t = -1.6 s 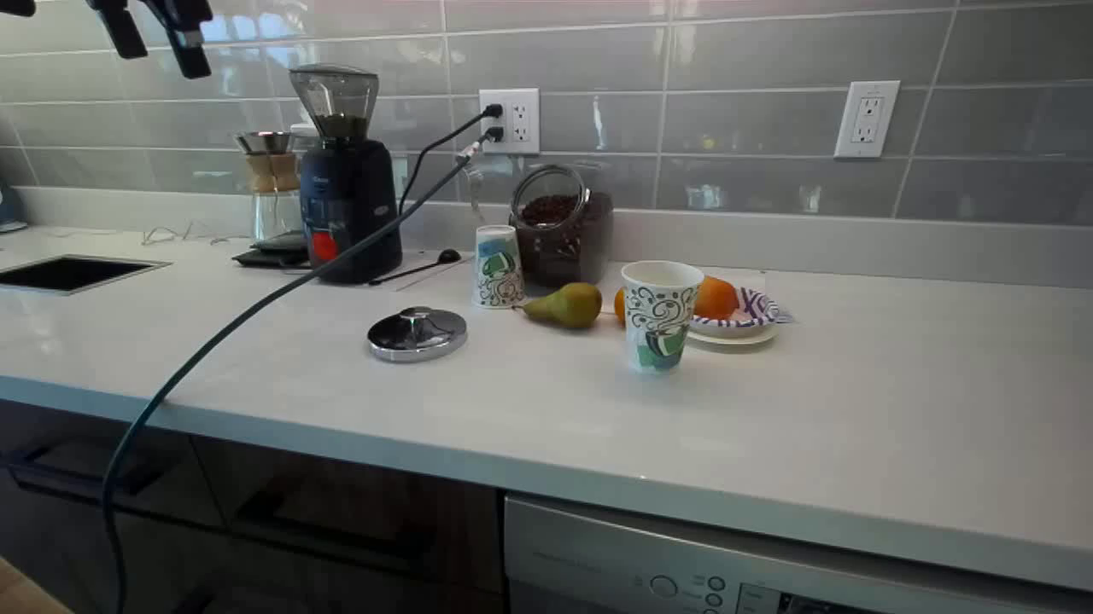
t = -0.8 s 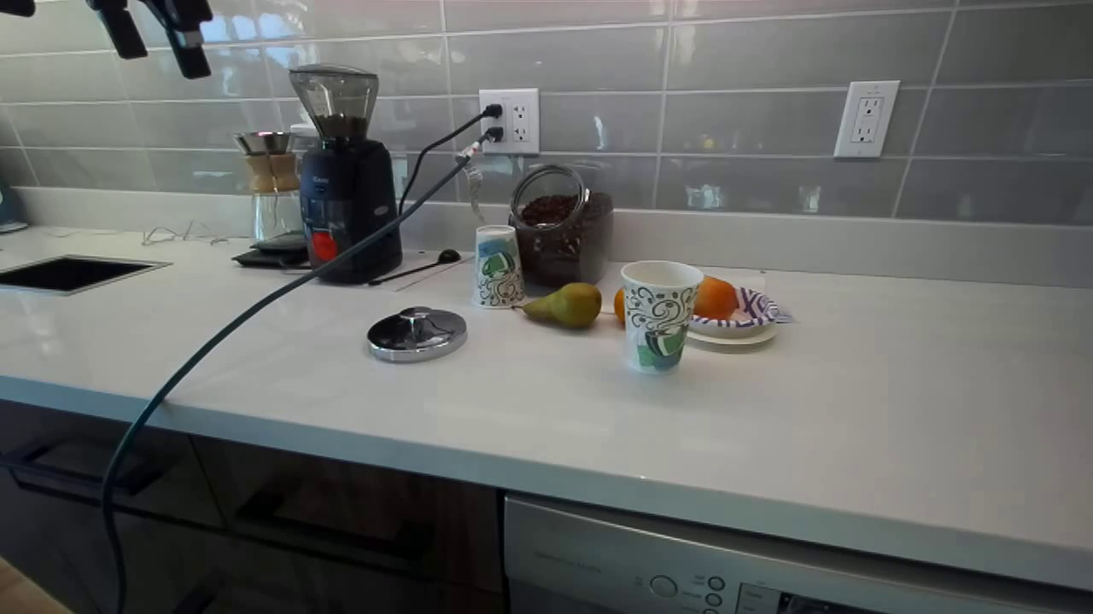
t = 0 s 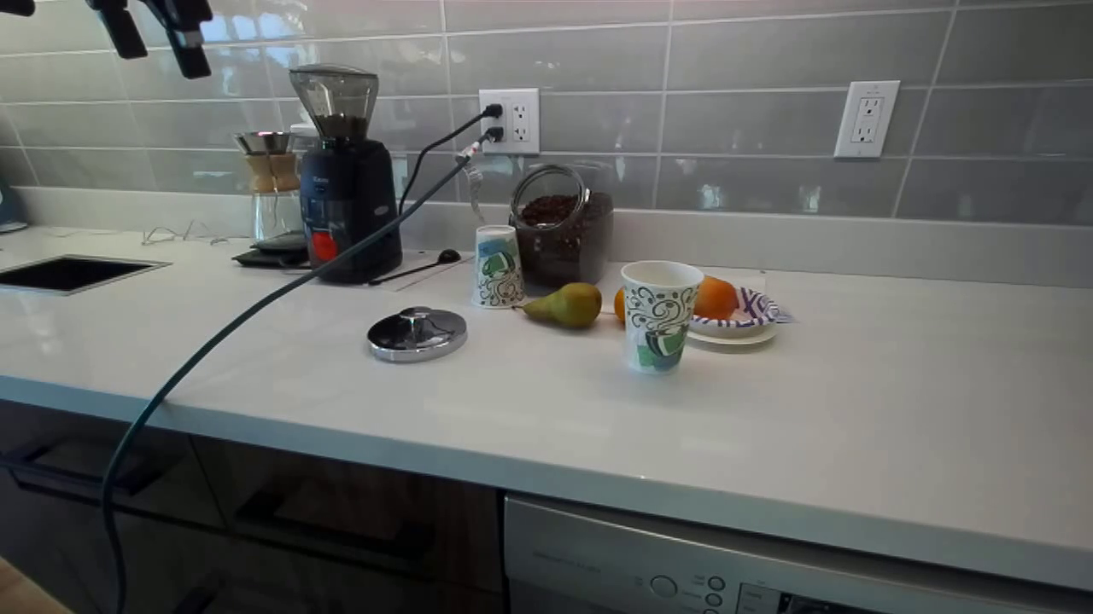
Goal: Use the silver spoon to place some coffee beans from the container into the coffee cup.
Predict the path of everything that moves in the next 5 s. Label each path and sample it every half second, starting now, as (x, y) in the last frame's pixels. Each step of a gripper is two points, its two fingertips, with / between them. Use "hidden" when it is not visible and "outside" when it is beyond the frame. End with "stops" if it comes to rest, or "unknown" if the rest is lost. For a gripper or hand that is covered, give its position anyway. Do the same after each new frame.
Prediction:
gripper: (201, 74)/(143, 57) (201, 74)/(143, 57) (201, 74)/(143, 57) (306, 67)/(262, 44) (451, 110)/(426, 62) (486, 145)/(461, 98) (508, 152)/(484, 106) (553, 193)/(532, 153) (556, 212)/(540, 176) (556, 222)/(541, 187) (551, 237)/(537, 201)

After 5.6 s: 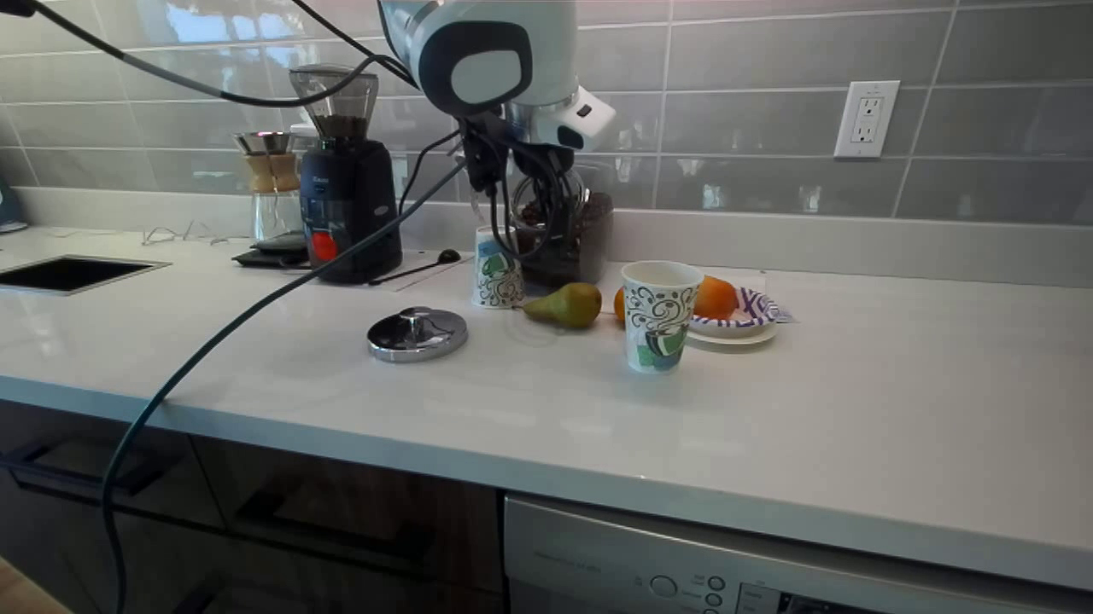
gripper: (556, 244)/(548, 221) (553, 244)/(546, 223) (555, 239)/(552, 228) (554, 238)/(551, 229) (554, 251)/(548, 228) (555, 239)/(550, 219) (550, 227)/(544, 209) stops

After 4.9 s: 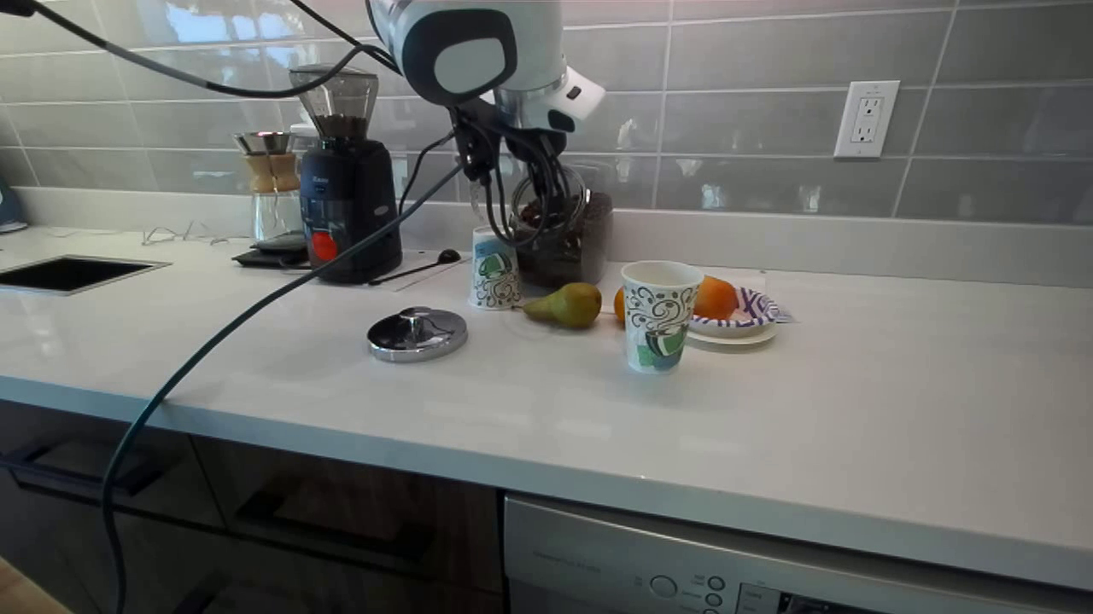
silver spoon: (545, 205) (545, 207) (546, 209) (547, 211) (550, 211) (549, 207) (547, 203) (544, 195) (542, 183) (546, 167) (582, 149)
gripper: (551, 222)/(546, 210) (549, 230)/(545, 219) (546, 221)/(546, 220) (550, 219)/(550, 218) (552, 218)/(551, 217) (547, 205)/(547, 203) (542, 207)/(541, 205) (539, 196)/(538, 194) (536, 179)/(535, 177) (538, 170)/(537, 168) (571, 136)/(571, 134)

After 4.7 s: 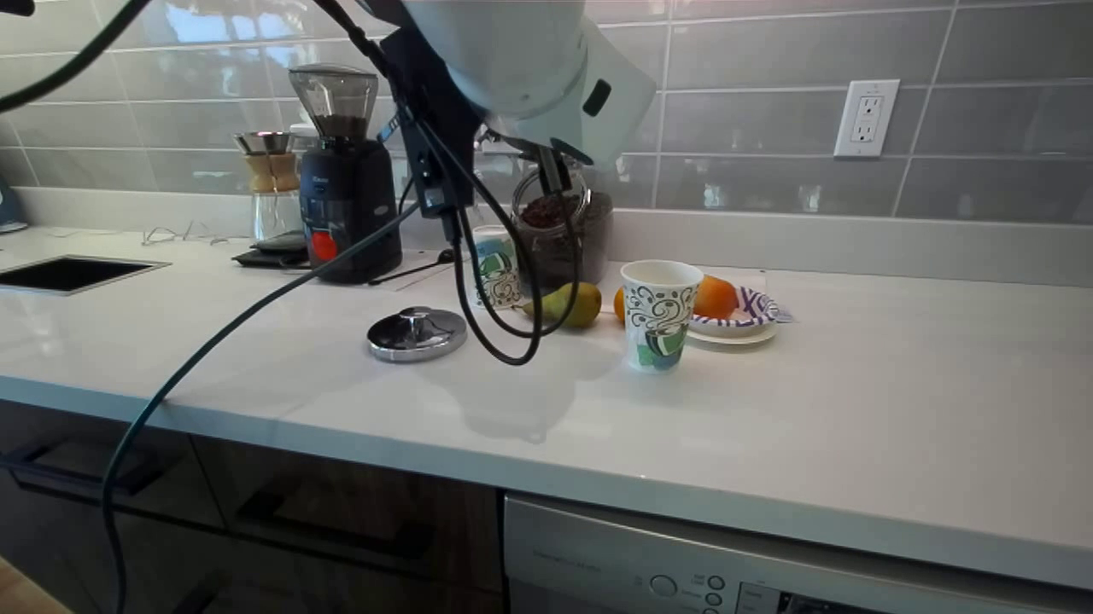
silver spoon: (550, 160) (597, 147) (640, 171) (656, 173) (671, 176) (676, 184) (659, 202) (643, 221) (644, 230) (643, 216) (633, 225)
gripper: (548, 161)/(548, 158) (585, 131)/(585, 128) (625, 155)/(625, 152) (700, 162)/(701, 159) (698, 168)/(699, 165) (653, 164)/(654, 161) (632, 183)/(633, 180) (626, 208)/(627, 206) (638, 216)/(639, 214) (636, 199)/(636, 196) (619, 206)/(619, 204)

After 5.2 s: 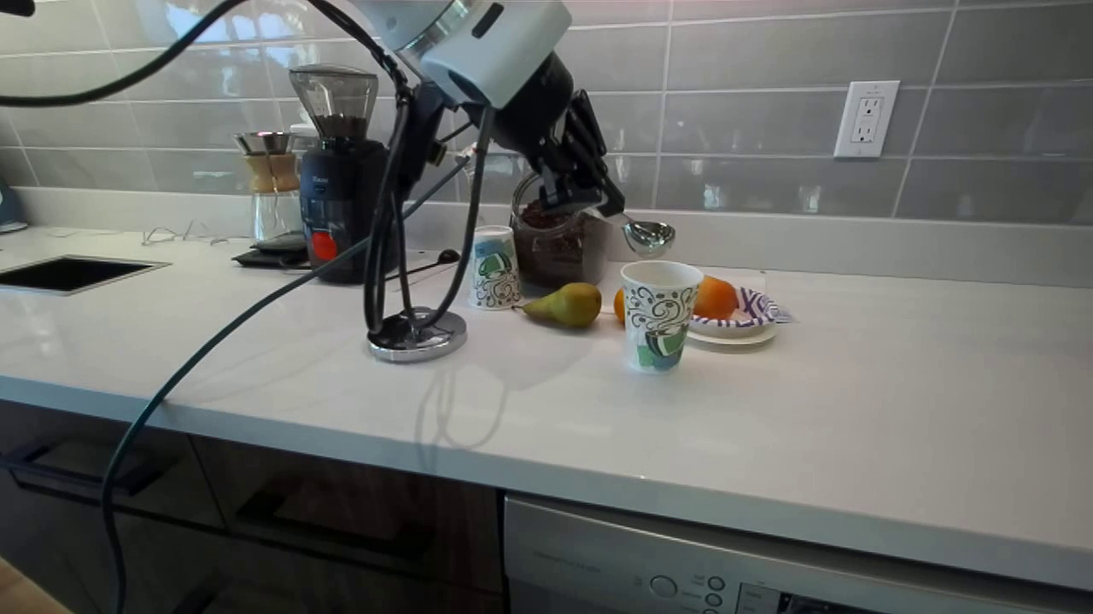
silver spoon: (628, 229) (635, 238) (637, 242) (645, 245) (656, 228) (663, 218) (666, 220) (668, 222) (664, 223) (658, 226) (647, 234)
gripper: (614, 211)/(614, 209) (620, 222)/(620, 220) (622, 230)/(622, 228) (629, 232)/(629, 230) (639, 214)/(638, 213) (647, 204)/(645, 203) (650, 206)/(649, 205) (652, 206)/(651, 206) (651, 206)/(650, 206) (645, 210)/(643, 210) (630, 218)/(628, 218)

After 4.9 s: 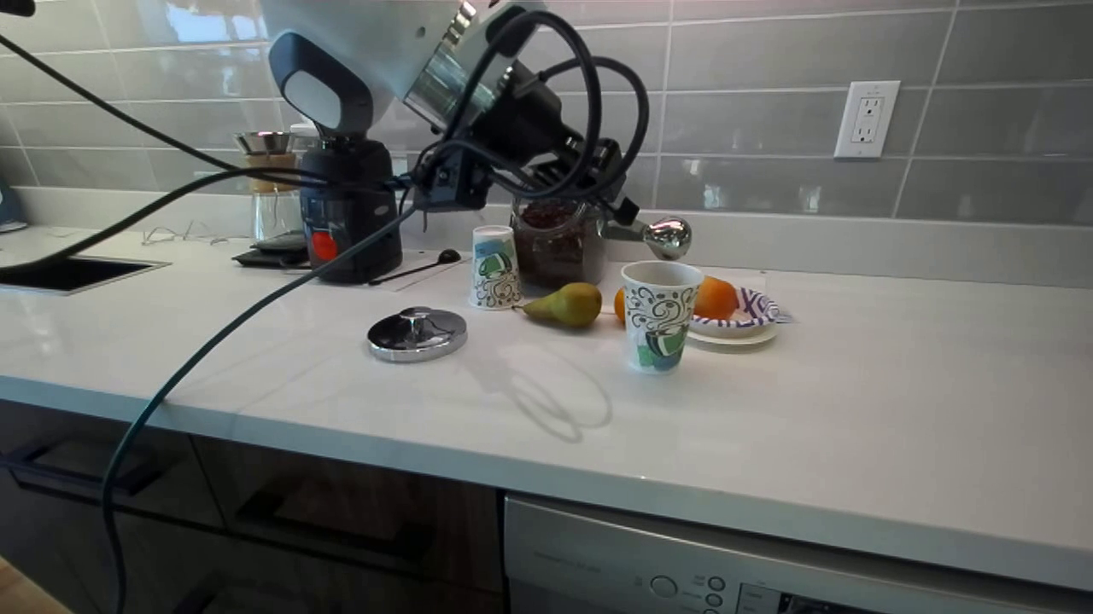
silver spoon: (646, 235) (654, 224) (659, 212) (662, 199) (621, 159) (585, 129) (561, 136) (539, 142) (535, 147) (541, 138) (541, 138)
gripper: (629, 218)/(627, 218) (634, 208)/(632, 209) (630, 187)/(628, 188) (650, 183)/(648, 183) (645, 148)/(643, 148) (563, 115)/(561, 115) (542, 129)/(540, 128) (537, 126)/(535, 125) (533, 134)/(531, 133) (544, 125)/(542, 124) (538, 137)/(537, 136)

